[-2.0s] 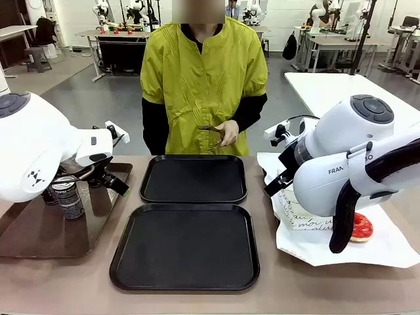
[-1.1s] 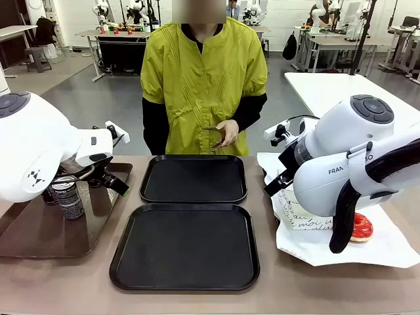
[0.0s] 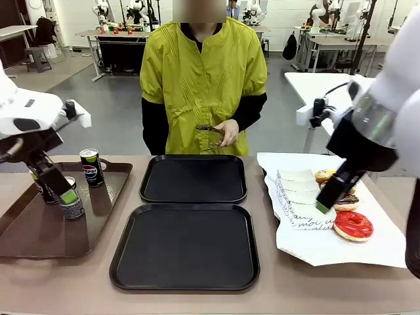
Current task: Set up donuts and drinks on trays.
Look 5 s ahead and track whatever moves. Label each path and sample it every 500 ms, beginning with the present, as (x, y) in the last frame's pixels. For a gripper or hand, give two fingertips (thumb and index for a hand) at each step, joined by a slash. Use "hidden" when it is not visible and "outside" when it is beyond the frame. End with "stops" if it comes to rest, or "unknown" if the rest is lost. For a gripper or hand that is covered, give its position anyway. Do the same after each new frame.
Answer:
metal tongs: (214, 137) (215, 139) (215, 138) (216, 137) (216, 137) (216, 137) (241, 135) (310, 130) (349, 139) (357, 143) (350, 135)
yellow glazed donut: (330, 178) (330, 178) (330, 178) (330, 178) (330, 178) (330, 178) (330, 178) (330, 178) (330, 178) (328, 174) (327, 154)
hand on the right: (215, 128)/(220, 146) (215, 129)/(220, 148) (215, 127)/(220, 146) (216, 128)/(221, 147) (217, 128)/(222, 147) (217, 129)/(222, 148) (241, 127)/(248, 145) (308, 122)/(320, 136) (346, 135)/(356, 146) (351, 141)/(359, 153) (347, 130)/(353, 142)
robot's left gripper: (70, 200)/(52, 179) (70, 201)/(52, 180) (55, 174)/(45, 177) outside outside outside outside outside outside outside outside
robot's right gripper: (350, 185)/(324, 208) (350, 185)/(325, 208) (374, 180)/(354, 174) outside outside outside outside stops

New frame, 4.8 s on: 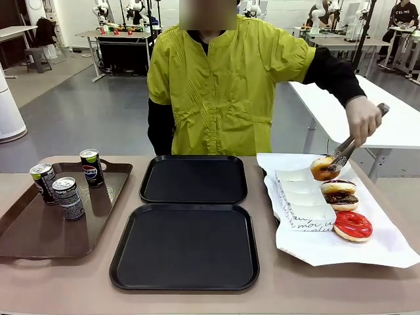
metal tongs: (355, 138) (342, 129) (313, 125) (304, 118) (295, 112) (247, 118) (228, 126) (229, 122) (259, 116) (266, 118) (262, 117)
yellow glazed donut: (325, 169) (330, 133) (320, 118) (306, 106) (293, 93) (222, 110) (194, 129) (190, 136) (192, 162) (221, 245) (222, 254)
white paper box with lettering: (295, 181) (297, 182) (297, 182) (283, 164) (268, 146) (206, 145) (194, 146) (191, 146) (194, 177) (221, 253) (222, 261)
black Pepsi can: (68, 198) (68, 198) (68, 198) (68, 198) (68, 198) (68, 198) (68, 198) (68, 198) (67, 199) (66, 199) (46, 182)
hand on the left: outside (194, 146)/(190, 152) (268, 163)/(278, 165) (260, 150)/(267, 157) (253, 137)/(257, 148) (192, 132)/(195, 141) (179, 133)/(180, 140) (177, 135)/(177, 142) (175, 162)/(175, 171) (201, 232)/(202, 253) (192, 199)/(191, 212)
hand on the right: (352, 136)/(358, 146) (339, 120)/(347, 135) (304, 127)/(308, 138) (296, 119)/(299, 130) (287, 112)/(289, 122) (252, 115)/(249, 125) (233, 119)/(230, 130) (234, 116)/(235, 127) (251, 114)/(251, 127) (258, 115)/(259, 127) (254, 114)/(254, 128)
robot's left gripper: outside (7, 138)/outside (59, 170)/(25, 178) (67, 177)/(32, 180) (65, 178)/(30, 180) (79, 186)/(46, 185) (81, 188)/(48, 189) (82, 192)/(49, 193) (79, 196)/(55, 197) (77, 196)/(57, 197) (66, 183)/(43, 183)

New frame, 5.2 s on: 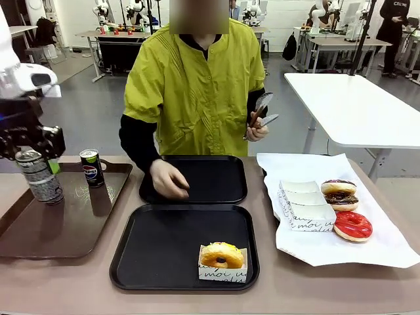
metal tongs: (260, 117) (244, 118) (235, 114) (275, 127) (315, 139) (355, 152) (359, 150) (363, 149) (348, 135) (319, 123) (299, 117)
chocolate donut with sprinkles: (338, 188) (338, 188) (338, 188) (338, 188) (338, 188) (338, 188) (337, 183) (336, 178) (330, 146) (321, 118) (300, 110)
black Pepsi can: (38, 176) (30, 173) (30, 174) (66, 180) (103, 187) (139, 194) (145, 198) (152, 202) (151, 215) (152, 221) (152, 222)
hand on the left: (188, 186)/(187, 196) (154, 156)/(148, 159) outside outside outside outside outside outside outside (217, 148)/(220, 155) (280, 177)/(289, 180)
hand on the right: (253, 114)/(252, 128) (238, 122)/(233, 131) (229, 120)/(225, 129) (271, 128)/(271, 139) (314, 136)/(318, 149) (356, 144)/(364, 158) (358, 144)/(364, 158) (359, 144)/(364, 157) (347, 128)/(357, 137) (316, 127)/(316, 135) (297, 121)/(296, 130)
robot's left gripper: (55, 174)/(30, 174) (45, 170)/(18, 171) (46, 171)/(19, 172) (54, 175)/(27, 174) (102, 185)/(79, 181) (152, 194)/(132, 188) (165, 198)/(145, 192) (165, 202)/(146, 196) (163, 216)/(146, 209) (167, 222)/(143, 213) (169, 214)/(141, 204)

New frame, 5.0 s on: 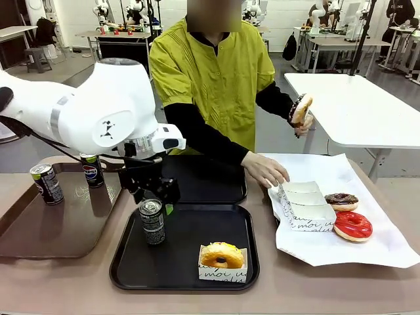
metal tongs: (299, 117) (297, 116) (295, 114) (288, 113) (260, 113) (247, 113) (238, 111) (228, 110) (255, 111) (268, 111) (262, 112)
chocolate donut with sprinkles: (300, 110) (297, 107) (294, 104) (283, 101) (241, 101) (222, 109) (208, 120) (194, 131) (208, 152) (218, 167) (219, 173)
white paper box with lettering: (301, 193) (295, 181) (289, 168) (271, 156) (203, 144) (190, 141) (192, 140) (194, 140) (209, 160) (218, 174) (219, 179)
hand on the left: (280, 177)/(289, 180) (275, 169)/(283, 173) (271, 160)/(277, 165) (255, 150)/(259, 157) (190, 133)/(190, 143) (178, 129)/(178, 139) (178, 129)/(179, 138) (178, 129)/(180, 136) (193, 150)/(196, 158) (202, 163)/(205, 171) outside
hand on the right: (297, 121)/(296, 130) (295, 119)/(296, 127) (292, 118)/(295, 125) (286, 116)/(289, 122) (263, 112)/(261, 119) (250, 110)/(247, 117) (241, 109)/(236, 116) (232, 108)/(225, 114) (253, 109)/(249, 118) (262, 110)/(261, 121) (256, 110)/(254, 122)
robot's left gripper: (169, 214)/(141, 204) (152, 204)/(120, 192) (127, 198)/(91, 188) (127, 200)/(92, 190) (123, 190)/(87, 182) (40, 131)/outside (41, 149)/(2, 153) (41, 149)/(3, 152) (42, 149)/(3, 153) (52, 159)/(17, 163) (51, 166)/(18, 168)

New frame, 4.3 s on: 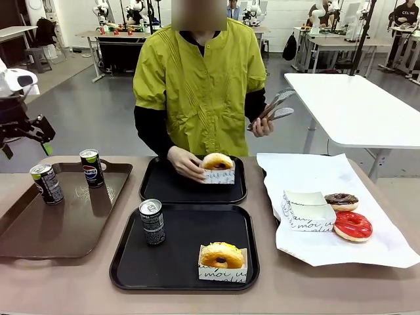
metal tongs: (271, 111) (264, 112) (257, 112) (247, 112) (243, 112) (251, 116) (306, 143) (367, 161) (359, 182) (351, 177) (325, 154)
chocolate donut with sprinkles: (217, 165) (218, 170) (220, 176) (220, 180) stops
dark chocolate donut: (341, 201) (341, 201) (341, 201) (341, 201) (341, 201) (341, 201) (341, 201) (341, 201) (342, 202) (340, 198) (327, 162)
white paper box with lettering: (218, 173) (219, 177) (220, 182) (220, 186) stops
black and lime Pepsi can: (47, 184) (47, 184) (47, 184) (47, 184) (47, 184) (47, 184) (45, 184) (43, 185) (26, 168) (12, 162) (31, 162)
hand on the left: (202, 163)/(205, 171) outside outside outside outside outside outside outside outside (163, 156)/(157, 161) (178, 148)/(175, 154)
hand on the right: (265, 110)/(264, 121) (259, 110)/(257, 122) (252, 110)/(250, 123) (241, 108)/(240, 123) (238, 107)/(237, 123) (244, 112)/(245, 127) (307, 137)/(318, 150) (361, 156)/(381, 166) (357, 167)/(373, 182) (347, 165)/(362, 175) (317, 149)/(325, 158)
robot's left gripper: (48, 155)/(12, 158) (52, 163)/(19, 166) (53, 172)/(20, 174) (55, 179)/(24, 181) (57, 179)/(25, 181) (57, 180)/(31, 181) (53, 181)/(38, 182) (54, 181)/(35, 182) (39, 164)/(16, 166) (26, 158)/(0, 158) (27, 159)/(1, 159)

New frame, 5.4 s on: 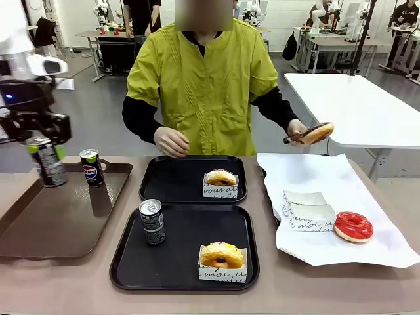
metal tongs: (304, 135) (297, 127) (289, 118) (282, 118) (271, 118) (248, 117) (226, 115) (226, 110) (242, 104) (259, 107) (259, 108)
dark chocolate donut: (317, 134) (310, 124) (303, 114) (291, 111) (273, 109) (236, 112) (199, 115) (184, 121) (189, 134) (210, 171) (217, 198)
white paper box with lettering: (304, 204) (304, 204) (304, 204) (259, 173) (220, 148) (205, 142) (191, 136) (186, 134) (192, 144) (214, 183) (219, 206)
black and lime Pepsi can: (47, 161) (79, 164) (111, 167) (56, 177) (13, 184) (21, 182) (29, 179) (66, 176) (111, 173) (98, 176) (44, 187)
hand on the left: (189, 142)/(188, 149) (236, 166)/(240, 171) (283, 191)/(291, 193) (243, 163)/(245, 171) (207, 138)/(205, 152) (192, 131)/(191, 142) (177, 123)/(177, 132) (171, 121)/(172, 131) (176, 131)/(179, 142) (192, 161)/(195, 173) (184, 154)/(185, 164)
hand on the right: (292, 135)/(295, 144) (285, 126)/(288, 136) (279, 117)/(280, 127) (273, 117)/(274, 127) (265, 115)/(265, 126) (246, 112)/(244, 122) (228, 108)/(222, 119) (230, 108)/(224, 119) (245, 108)/(241, 120) (253, 106)/(255, 119) (254, 106)/(255, 119)
robot's left gripper: (59, 159)/(36, 158) (100, 159)/(80, 156) (123, 166)/(105, 162) (29, 173)/(13, 171) (21, 178)/(4, 176) (21, 178)/(4, 176) (26, 178)/(10, 176) (84, 170)/(69, 166) (125, 173)/(111, 168) (96, 177)/(84, 171) outside

